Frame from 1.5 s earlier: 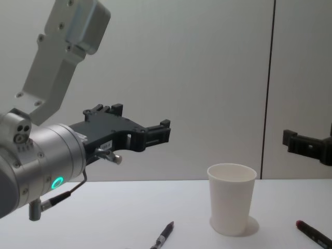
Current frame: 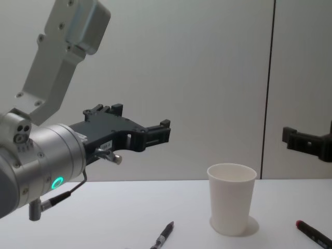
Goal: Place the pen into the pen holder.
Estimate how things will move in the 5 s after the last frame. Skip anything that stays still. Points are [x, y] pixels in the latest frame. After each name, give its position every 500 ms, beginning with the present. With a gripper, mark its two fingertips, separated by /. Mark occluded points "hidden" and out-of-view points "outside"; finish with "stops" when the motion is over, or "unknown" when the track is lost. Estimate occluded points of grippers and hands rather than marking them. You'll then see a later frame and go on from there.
black marker with red ends: [320, 239] [320, 239] [320, 239] [320, 239] [320, 239] [320, 239] [320, 240] [312, 233] [306, 211] [303, 176] [294, 132]
right gripper: [286, 134]/[331, 127] [287, 152]/[331, 145] [288, 170]/[331, 163] [290, 191]/[331, 185] [292, 214]/[331, 208] [298, 226]/[326, 221] [306, 235]/[319, 232] [300, 228]/[310, 224] [292, 201]/[302, 197] [286, 161]/[296, 156] [280, 116]/[290, 111]

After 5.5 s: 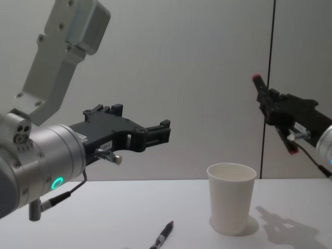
black marker with red ends: [275, 114] [251, 122] [239, 143] [229, 168] [235, 186] [232, 192] [235, 192] [231, 194] stops
right gripper: [263, 99]/[273, 94] [240, 106]/[249, 102] [226, 111]/[238, 107] [214, 116]/[230, 112] [206, 117]/[235, 111] [206, 117]/[240, 111] [207, 116]/[242, 111] [219, 109]/[254, 106] [242, 104]/[281, 102] [275, 113]/[317, 112] [299, 125]/[331, 125]

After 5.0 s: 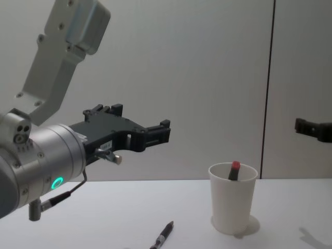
left gripper: [118, 108]/[165, 125] [118, 108]/[165, 125] [119, 112]/[166, 127] [122, 134]/[167, 148] [127, 161]/[168, 173] [130, 187]/[168, 199] [127, 208]/[164, 221] [128, 219]/[166, 233] [128, 229]/[163, 242] [128, 239]/[162, 246] [132, 246]/[160, 248]
right gripper: [299, 125]/[331, 125] [314, 140]/[331, 139] [322, 148]/[331, 147] [323, 150]/[331, 149] stops

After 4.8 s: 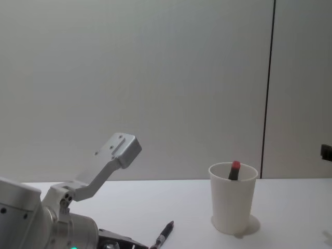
black ballpoint pen: [158, 243] [162, 244] [166, 245] [165, 234] [150, 202] [138, 157] [142, 112] [159, 70] [181, 43] [192, 38] [202, 33]
left gripper: [129, 245]/[161, 248] [137, 247]/[159, 248] [145, 248]/[157, 248] [146, 240]/[154, 243] [133, 208]/[142, 213] [121, 165]/[130, 169] [124, 123]/[134, 126] [137, 86]/[148, 91] [157, 62]/[168, 68] [167, 58]/[178, 65] [177, 53]/[188, 61]
right gripper: [324, 151]/[331, 151] [324, 151]/[331, 151] [324, 151]/[331, 151] [324, 151]/[331, 151] [324, 151]/[331, 151] [324, 151]/[331, 151] [324, 151]/[331, 151] [324, 151]/[331, 151] [324, 151]/[331, 151] [318, 142]/[331, 142] [311, 132]/[331, 133]

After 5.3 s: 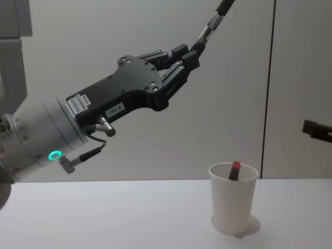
black ballpoint pen: [209, 30] [209, 30] [210, 29] [210, 29] [210, 29] [210, 29] [210, 29] [210, 29] [210, 28] [211, 27] [216, 29]
left gripper: [183, 50]/[193, 59] [184, 50]/[194, 58] [184, 49]/[195, 58] [184, 49]/[195, 58] [184, 49]/[195, 58] [184, 49]/[195, 58] [184, 49]/[195, 58] [184, 49]/[195, 58] [182, 48]/[198, 60] [180, 46]/[203, 63] [177, 45]/[207, 65]
right gripper: [307, 127]/[331, 128] [292, 105]/[316, 107] [275, 81]/[299, 85] [259, 52]/[279, 60] [253, 24]/[271, 37] [249, 0]/[265, 16] [228, 0]/[244, 13] [215, 1]/[231, 13] [213, 2]/[226, 12] [215, 2]/[225, 9] [220, 6]/[228, 11]

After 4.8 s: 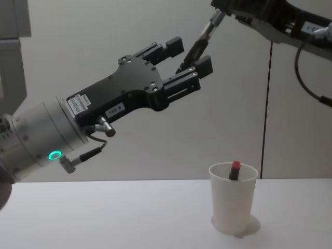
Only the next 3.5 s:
black ballpoint pen: [211, 26] [223, 34] [235, 42] [247, 49] [252, 78] [257, 107] [248, 133] [234, 196]
right gripper: [216, 2]/[224, 7] [226, 12]/[234, 16] [236, 23]/[245, 26] [245, 33]/[256, 36] [249, 64]/[259, 66] [253, 95]/[262, 96] [241, 115]/[256, 114] [228, 122]/[255, 118]

